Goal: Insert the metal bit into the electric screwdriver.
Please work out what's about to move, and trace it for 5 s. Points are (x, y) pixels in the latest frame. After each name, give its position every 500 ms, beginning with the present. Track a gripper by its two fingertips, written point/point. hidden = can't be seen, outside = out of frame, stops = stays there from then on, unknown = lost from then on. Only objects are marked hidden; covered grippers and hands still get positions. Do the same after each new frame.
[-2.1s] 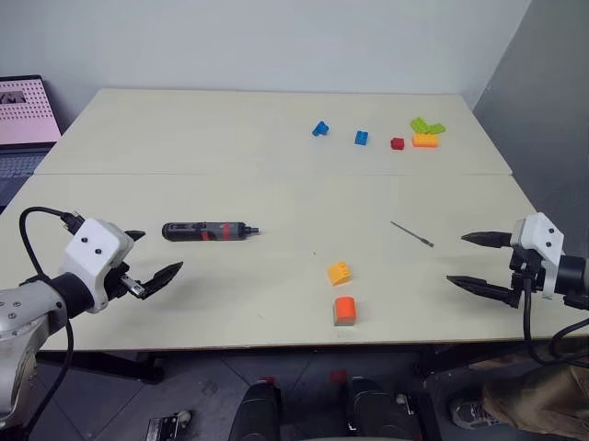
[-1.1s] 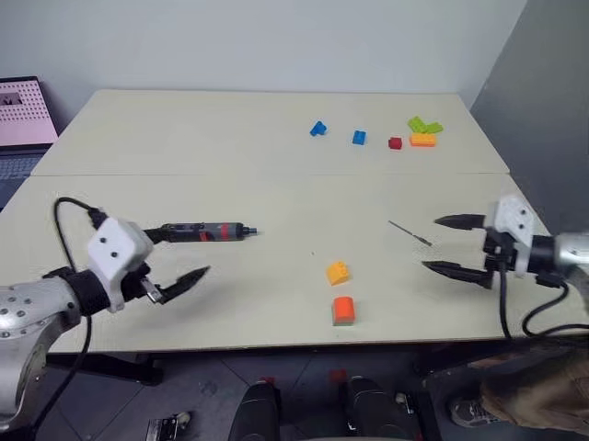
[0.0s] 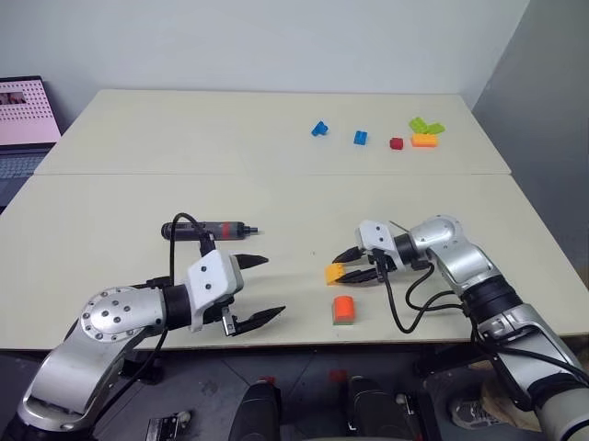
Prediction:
yellow toy block: (335, 274) (362, 251) (465, 209) (489, 223) stops
orange and green block: (344, 311) (344, 311) (344, 311) (344, 311) (344, 311) (344, 311) (341, 308) (411, 243) (505, 248) (506, 244) hidden
left gripper: (269, 260)/(286, 307) (282, 252)/(300, 299) (316, 240)/(334, 288) (324, 244)/(338, 295) (297, 258)/(301, 309) (289, 291)/(269, 347) (294, 290)/(273, 346) (326, 255)/(335, 309) (346, 248)/(355, 301) (321, 242)/(333, 291) (248, 209)/(258, 252)
right gripper: (332, 262)/(335, 281) (362, 240)/(361, 258) (472, 201)/(456, 211) (488, 211)/(470, 222) (446, 215)/(421, 242) (344, 290)/(351, 337) (340, 292)/(340, 317) (419, 234)/(404, 248) (512, 242)/(496, 245) (520, 237)/(492, 240) (446, 210)/(421, 247)

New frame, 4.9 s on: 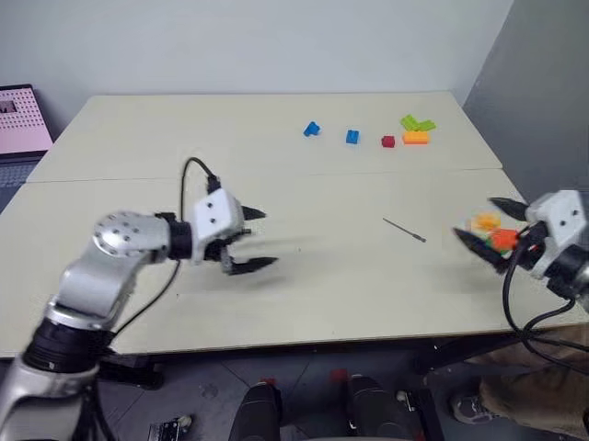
dark grey electric screwdriver: (208, 232) (208, 232) (208, 232) (225, 226) (241, 220) (279, 213) (310, 218) (299, 227) (295, 230) stops
long metal bit: (412, 234) (412, 234) (412, 234) (412, 234) (412, 234) (412, 234) (412, 234) (412, 234) (412, 234) (406, 227) (400, 220)
left gripper: (267, 215)/(278, 259) (244, 213)/(250, 247) (237, 219)/(241, 241) (250, 208)/(256, 228) (263, 197)/(271, 215) (294, 185)/(305, 200) (310, 186)/(329, 197) (294, 198)/(315, 209) (291, 201)/(311, 211) stops
right gripper: (489, 199)/(454, 229) (415, 228)/(394, 269) (375, 250)/(362, 296) (382, 247)/(367, 294) (388, 244)/(373, 292) (390, 233)/(376, 283) (385, 220)/(372, 271) (402, 219)/(390, 265) (427, 198)/(399, 222) (414, 206)/(397, 221) (401, 214)/(396, 220)

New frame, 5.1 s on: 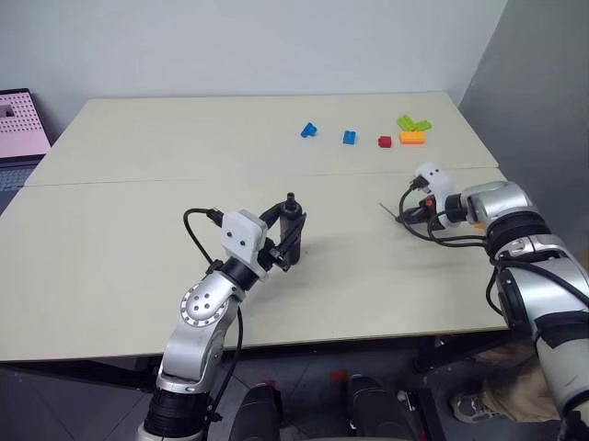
dark grey electric screwdriver: (291, 232) (302, 225) (316, 219) (315, 219) (314, 220) (311, 220) stops
long metal bit: (399, 219) (370, 159) (339, 97) (331, 92) (319, 110) (315, 119) (307, 127) (303, 136) (301, 143) (302, 142) (302, 137)
left gripper: (286, 203)/(306, 213) (298, 196)/(318, 206) (311, 188)/(331, 197) (310, 189)/(329, 198) (309, 190)/(329, 198) (306, 190)/(326, 199) stops
right gripper: (399, 216)/(396, 220) (371, 159)/(368, 164) (340, 101)/(337, 107) (331, 96)/(329, 102) (320, 114)/(318, 119) (316, 122)/(313, 127) (308, 130)/(305, 135) (303, 139)/(301, 145) (302, 145)/(300, 151) (303, 143)/(300, 150) (303, 139)/(300, 145)

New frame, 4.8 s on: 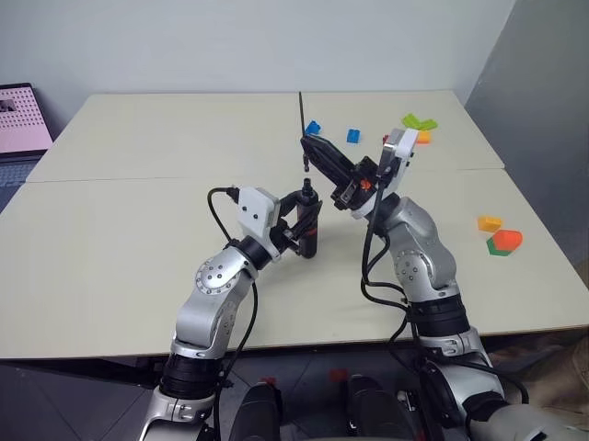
dark grey electric screwdriver: (308, 220) (308, 220) (309, 221) (309, 222) (309, 222) (310, 223) (311, 224) (313, 224) (291, 216) (279, 220) (281, 227)
long metal bit: (303, 132) (300, 143) (305, 146) (310, 149) (318, 152) (318, 156) (318, 160) (323, 160) (334, 185) (343, 226) (345, 242)
left gripper: (302, 191)/(322, 201) (302, 191)/(322, 201) (303, 192)/(323, 202) (303, 192)/(323, 203) (303, 193)/(323, 203) (305, 195)/(325, 206) (308, 196)/(327, 208) (311, 196)/(330, 208) (306, 198)/(316, 214) (303, 214)/(304, 234) (304, 221)/(302, 247)
right gripper: (304, 135)/(301, 141) (301, 146)/(298, 152) (306, 148)/(303, 154) (310, 151)/(307, 156) (318, 154)/(314, 160) (319, 159)/(313, 171) (320, 164)/(312, 182) (349, 155)/(332, 183) (395, 160)/(376, 203) (397, 197)/(388, 247) (392, 215)/(386, 264)

